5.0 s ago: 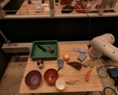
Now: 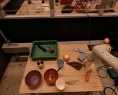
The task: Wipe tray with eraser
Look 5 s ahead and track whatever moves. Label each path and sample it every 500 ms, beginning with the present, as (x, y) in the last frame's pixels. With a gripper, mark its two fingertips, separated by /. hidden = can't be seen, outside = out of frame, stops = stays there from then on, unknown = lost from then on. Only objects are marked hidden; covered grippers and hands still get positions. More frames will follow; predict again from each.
grey block eraser: (87, 63) (87, 63) (87, 63) (87, 63) (87, 63) (87, 64) (87, 65) (87, 63) (86, 62) (86, 60) (86, 59)
robot's right gripper: (86, 67)/(83, 55) (85, 67)/(82, 56) (85, 67)/(81, 56) (85, 68)/(82, 56) (88, 69)/(86, 58) (88, 69)/(86, 59) (88, 67)/(87, 61) (88, 64)/(88, 64) (88, 66)/(87, 63) (88, 66)/(87, 61) (88, 61)/(87, 60)

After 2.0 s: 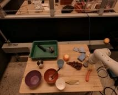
grey block eraser: (87, 63) (87, 64) (87, 65) (87, 63) (86, 62) (86, 60) (86, 59) (83, 58) (79, 57) (76, 56) (73, 55)
robot's right gripper: (88, 69)/(86, 58) (88, 69)/(86, 59) (88, 67)/(87, 61) (88, 64)/(88, 64) (88, 66)/(87, 63) (88, 66)/(87, 61) (88, 61)/(87, 60) (84, 58)/(83, 58) (80, 57)/(80, 55) (71, 55)/(71, 54) (67, 54)/(67, 53)

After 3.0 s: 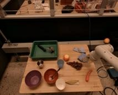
grey block eraser: (86, 59) (83, 58) (79, 57) (76, 56) (73, 55) (70, 54) (66, 53) (63, 52) (60, 51) (57, 50) (53, 49)
robot's right gripper: (88, 61)/(87, 60) (84, 58)/(83, 58) (80, 57)/(80, 55) (71, 55)/(71, 54) (67, 54)/(67, 53) (64, 52)/(64, 51) (62, 51)/(62, 50) (60, 50)/(59, 49) (58, 50)/(57, 49) (56, 50)/(56, 49) (55, 49)/(54, 49)

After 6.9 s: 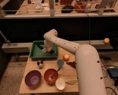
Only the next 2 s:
grey block eraser: (46, 50) (45, 51) (45, 52) (43, 50) (40, 50)
robot's right gripper: (46, 49)/(46, 49) (46, 51)/(45, 50) (46, 52)/(45, 51) (45, 50)/(45, 49) (39, 50)/(39, 49)

